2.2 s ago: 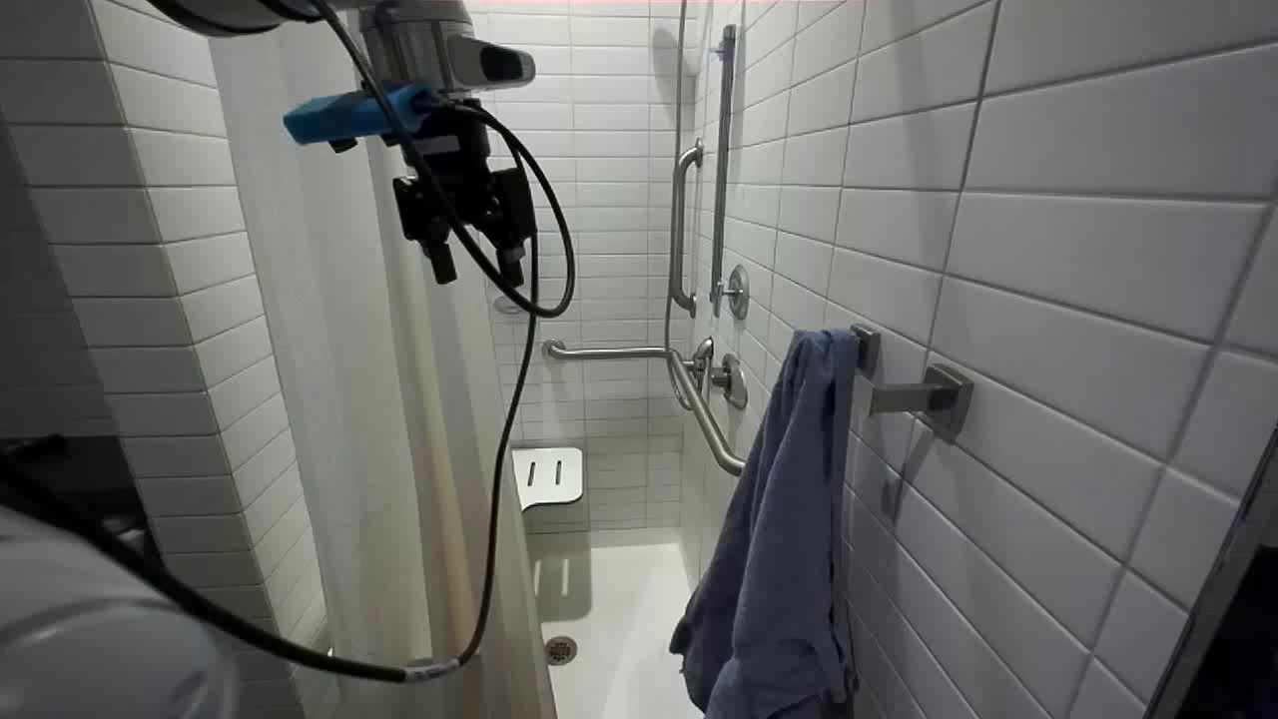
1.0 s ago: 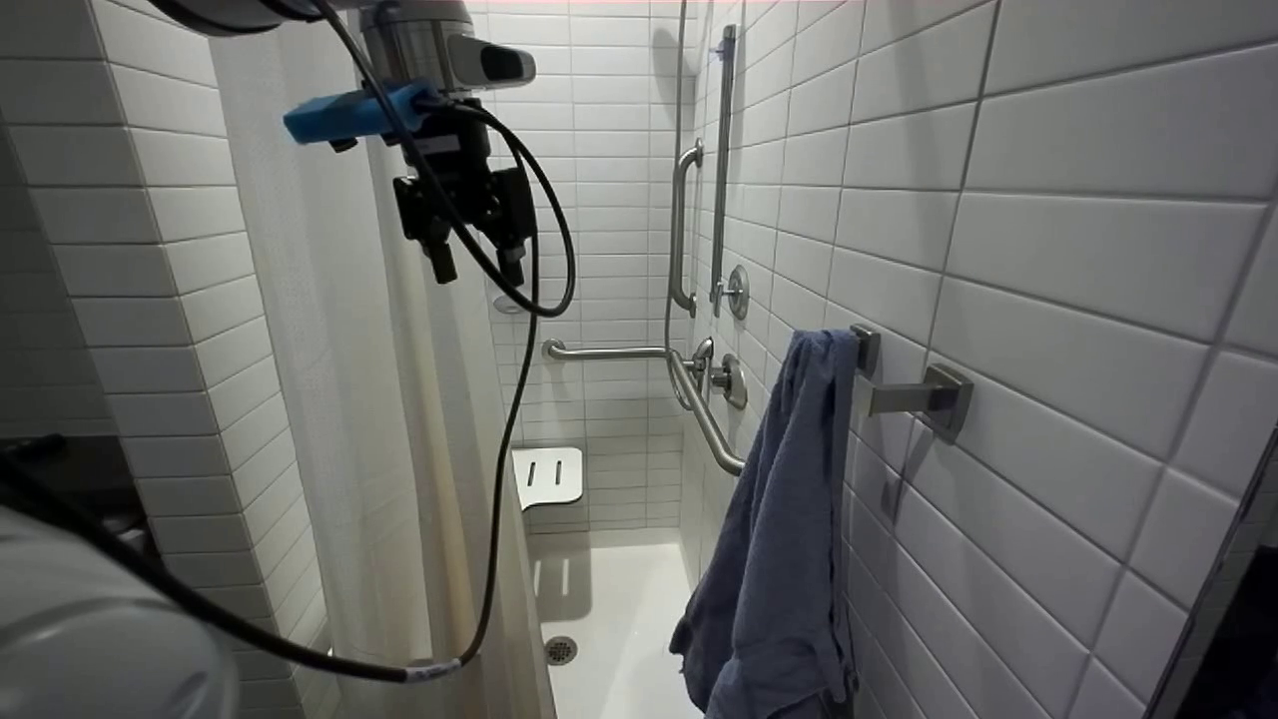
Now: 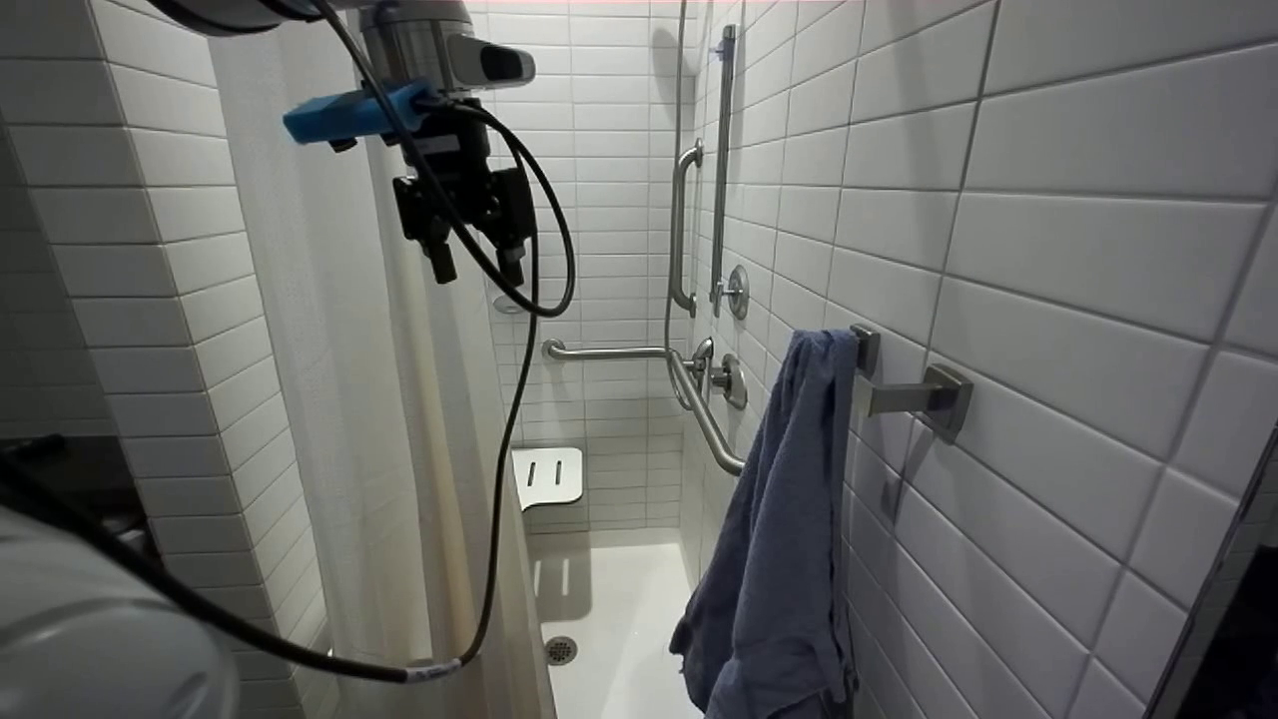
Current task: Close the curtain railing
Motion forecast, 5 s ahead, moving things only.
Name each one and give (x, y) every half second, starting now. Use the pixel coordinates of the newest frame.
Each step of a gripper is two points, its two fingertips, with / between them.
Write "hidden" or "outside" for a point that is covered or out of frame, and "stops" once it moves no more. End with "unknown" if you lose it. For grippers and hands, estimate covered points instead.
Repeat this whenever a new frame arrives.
gripper: (512, 288)/(451, 283) (512, 288)/(451, 283) (512, 288)/(451, 283) (512, 288)/(451, 283) (512, 288)/(451, 283) (512, 288)/(451, 283) (504, 276)/(442, 272) (495, 238)/(434, 238) (495, 240)/(432, 241) (506, 214)/(428, 222) (513, 211)/(433, 219)

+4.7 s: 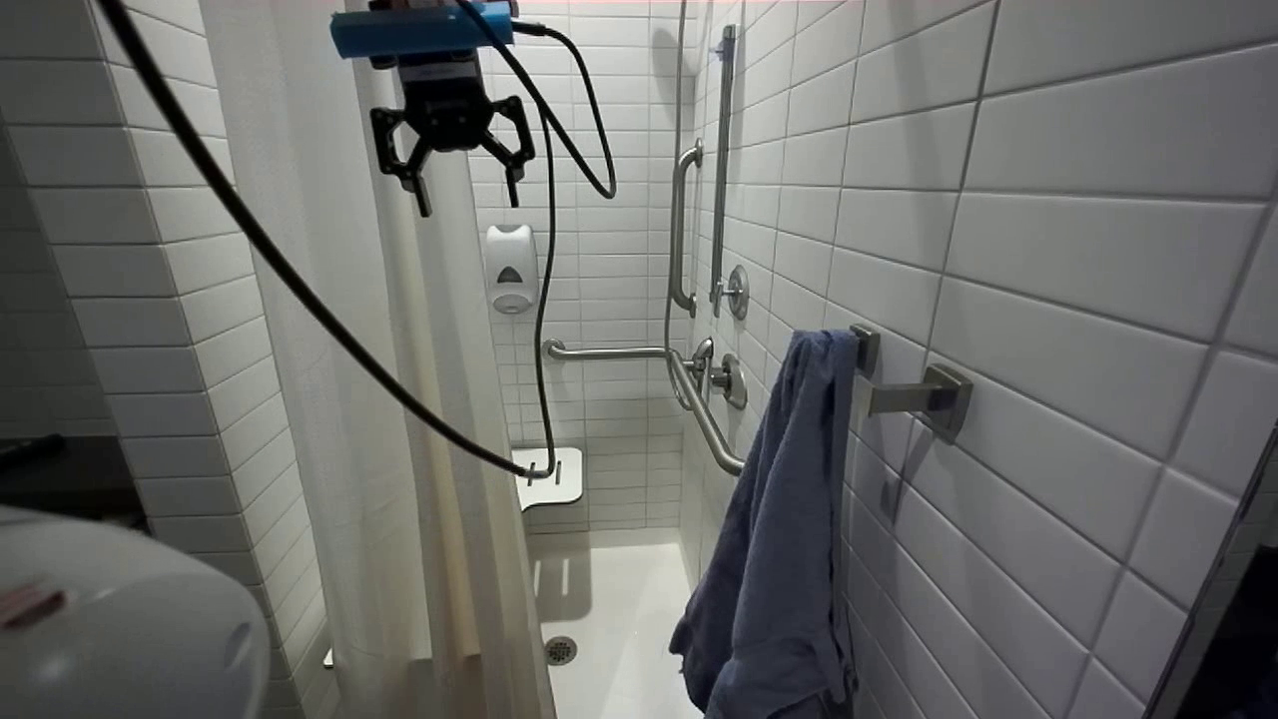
gripper: (513, 208)/(433, 216) (512, 212)/(432, 219) (482, 238)/(407, 233) (473, 232)/(403, 224) (459, 223)/(390, 212) (430, 170)/(365, 149) (436, 171)/(371, 150) (473, 154)/(410, 128) stops

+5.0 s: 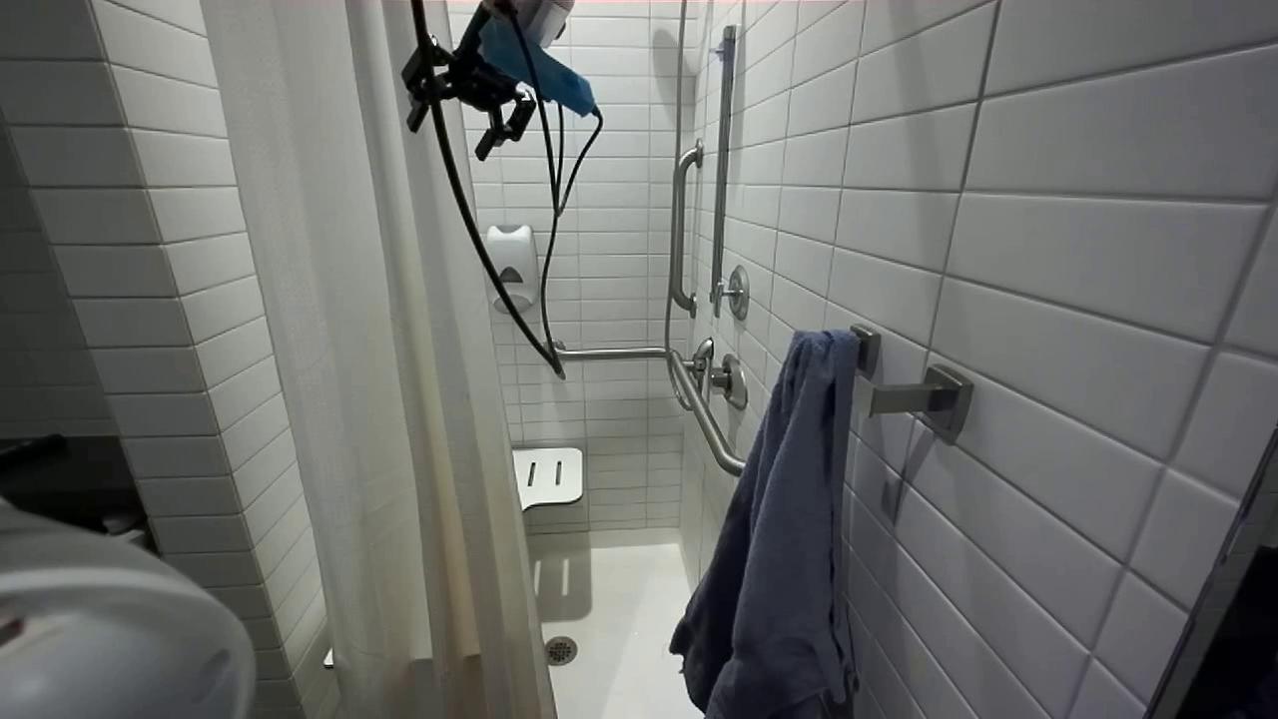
white shower curtain: (387, 354) (386, 354) (385, 354) (384, 353) (399, 352) (413, 350) (431, 350) (454, 348) (474, 347) (490, 347) (486, 347)
gripper: (476, 156)/(414, 129) (489, 163)/(436, 141) (463, 148)/(417, 121) (451, 158)/(421, 141) (449, 149)/(445, 147) (504, 150)/(503, 149) (571, 148)/(570, 148) (632, 147)/(631, 147) (687, 146)/(686, 146) (719, 138)/(718, 138) (712, 128)/(698, 135)

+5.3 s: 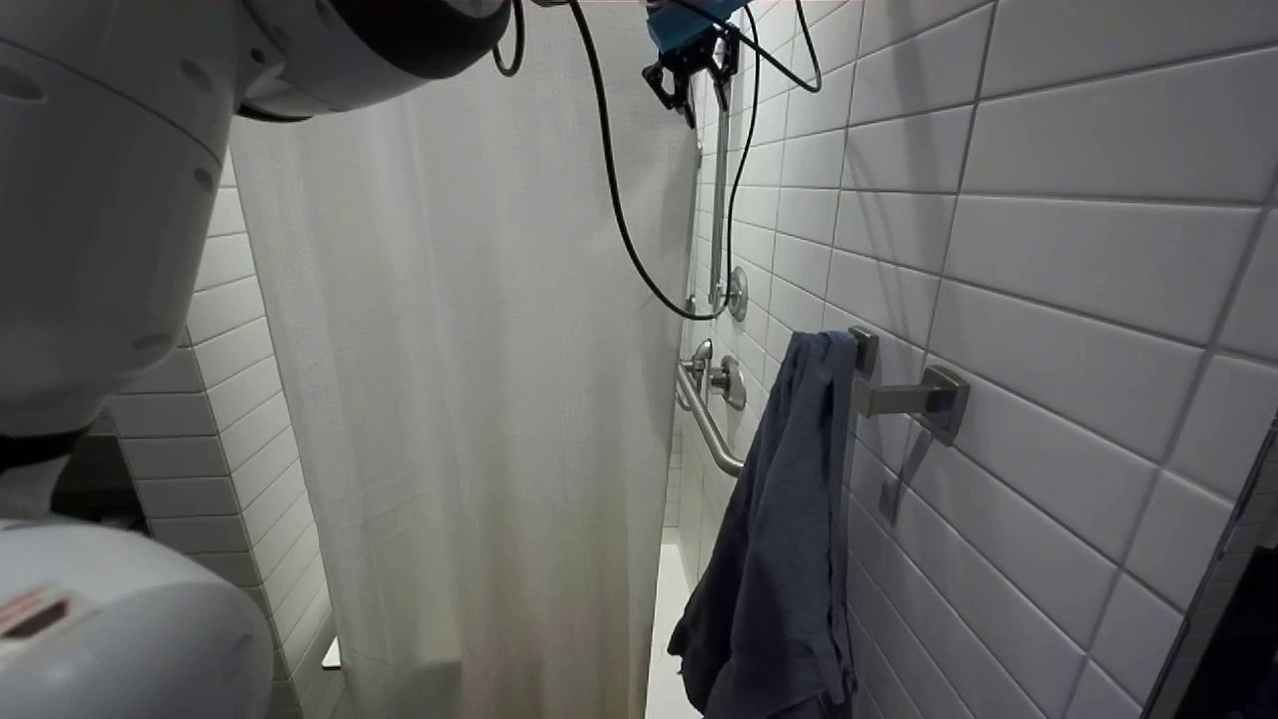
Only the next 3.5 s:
gripper: (722, 105)/(693, 121) (720, 38)/(661, 66) (658, 2)/(585, 19) outside/(535, 3) (618, 14)/(539, 25) (619, 98)/(539, 105) (575, 161)/(484, 164) (534, 235)/(436, 234)

